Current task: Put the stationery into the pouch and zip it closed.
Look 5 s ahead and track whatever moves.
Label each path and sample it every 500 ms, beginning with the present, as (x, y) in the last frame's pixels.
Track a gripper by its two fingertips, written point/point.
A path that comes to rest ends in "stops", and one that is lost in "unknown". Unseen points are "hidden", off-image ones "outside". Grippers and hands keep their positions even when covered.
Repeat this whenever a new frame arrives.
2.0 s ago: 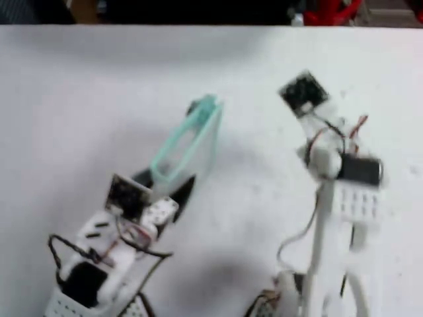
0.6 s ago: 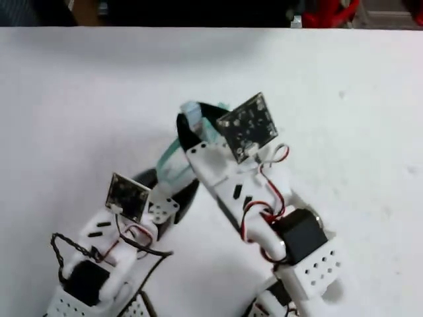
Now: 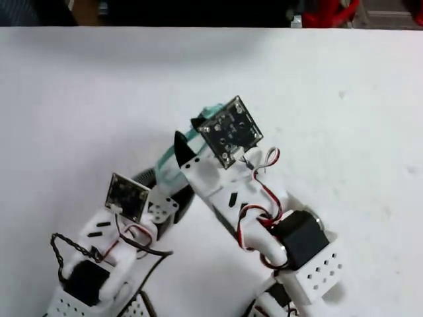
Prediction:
clear zip pouch with mint trim: (189, 156) (185, 152) (183, 151) (183, 150) (183, 150) (179, 150) (171, 152) (173, 153) (176, 154) (178, 153) (178, 151)
left gripper: (168, 165)/(197, 178) (162, 164)/(190, 170) (161, 164)/(189, 169) (162, 164)/(189, 170) (162, 164)/(189, 170) (167, 159)/(181, 162) (166, 157)/(176, 160) (167, 157)/(177, 161) stops
right gripper: (176, 130)/(191, 120) (205, 102)/(229, 99) (194, 100)/(223, 91) (189, 92)/(219, 88) (190, 93)/(203, 90) (180, 103)/(188, 100) (151, 133)/(158, 128) (153, 137)/(159, 131) (163, 133)/(170, 127) (166, 130)/(179, 118) (164, 128)/(186, 105)

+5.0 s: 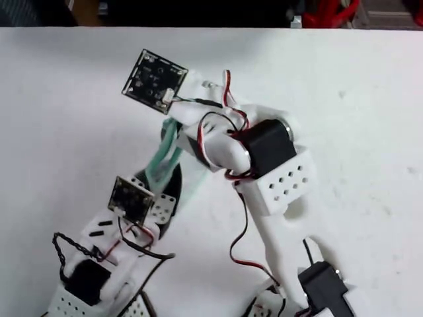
clear zip pouch with mint trim: (178, 151) (178, 152) (178, 152) (177, 152) (177, 151) (177, 151) (179, 151) (179, 152) (183, 155) (188, 157) (193, 162)
left gripper: (169, 158)/(179, 162) (170, 158)/(180, 162) (170, 158)/(180, 162) (169, 158)/(179, 161) (169, 158)/(179, 161) (169, 158)/(180, 162) (170, 159)/(181, 163) (171, 160)/(182, 164) (174, 162)/(184, 167) (177, 165)/(186, 170) (180, 171)/(186, 177)
right gripper: (164, 128)/(186, 105) (171, 140)/(195, 109) (176, 149)/(200, 110) (168, 141)/(191, 100) (164, 137)/(187, 97) (163, 133)/(188, 99) (174, 143)/(191, 100) (174, 152)/(196, 111) (182, 149)/(206, 109) (192, 143)/(218, 104) (218, 166)/(240, 102)

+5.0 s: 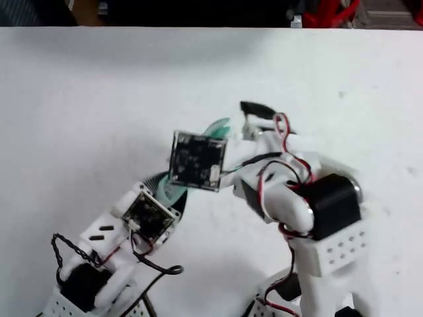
clear zip pouch with mint trim: (193, 162) (185, 171) (181, 171) (183, 174) (186, 178) (186, 183) (184, 186) (183, 187) (182, 188) (179, 177) (172, 157)
left gripper: (180, 171)/(186, 177) (180, 171)/(186, 177) (149, 165)/(181, 177) (128, 151)/(170, 164) (132, 134)/(173, 147) (171, 138)/(205, 158) (177, 156)/(192, 167) (178, 164)/(185, 169) (176, 168)/(182, 172) (166, 149)/(173, 153) (141, 111)/(148, 115)
right gripper: (218, 166)/(240, 102) (197, 167)/(211, 121) (192, 172)/(208, 133) (193, 174)/(207, 150) (195, 175)/(202, 169) (195, 181)/(201, 175) (192, 186)/(196, 180) (191, 188)/(195, 179) (189, 194)/(193, 178) (192, 184)/(197, 169) (197, 166)/(204, 159)

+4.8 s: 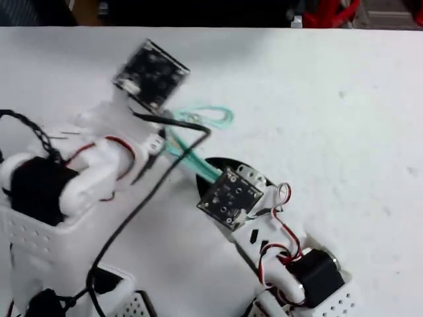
clear zip pouch with mint trim: (174, 160) (170, 154) (166, 151) (176, 160) (176, 165) (188, 151) (191, 138) (174, 132) (219, 142) (230, 155) (231, 155)
left gripper: (154, 120)/(161, 124) (122, 99)/(129, 102) (98, 83)/(105, 86) (94, 87)/(118, 92) (112, 120)/(132, 124) (74, 125)/(95, 126) (47, 134)/(66, 132) (64, 149)/(71, 146) (79, 143)/(87, 141) (82, 141)/(90, 140) (74, 133)/(81, 133)
right gripper: (197, 166)/(204, 159) (197, 165)/(204, 159) (195, 168)/(202, 161) (200, 174)/(219, 150) (184, 176)/(204, 149) (176, 140)/(190, 124) (168, 106)/(177, 99) (180, 88)/(189, 84) (250, 105)/(258, 103) (266, 126)/(279, 121) (278, 137)/(293, 128)

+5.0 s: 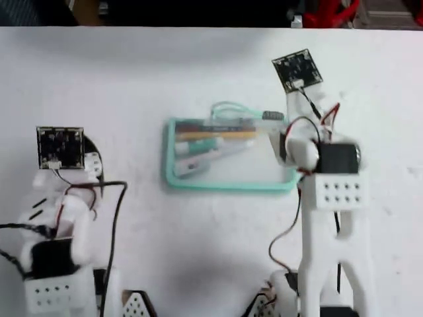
left gripper: (74, 133)/(81, 133) (30, 150)/(35, 149) (47, 169)/(52, 168) (78, 163)/(83, 163) (102, 181)/(108, 183) (111, 206)/(117, 208) (116, 216)/(122, 219) (118, 221)/(124, 223) stops
right gripper: (278, 137)/(293, 128) (264, 153)/(271, 150) (283, 197)/(289, 194) (266, 181)/(279, 174) (251, 183)/(267, 177) (254, 206)/(266, 202) (256, 217)/(266, 213) (257, 221)/(266, 217) stops

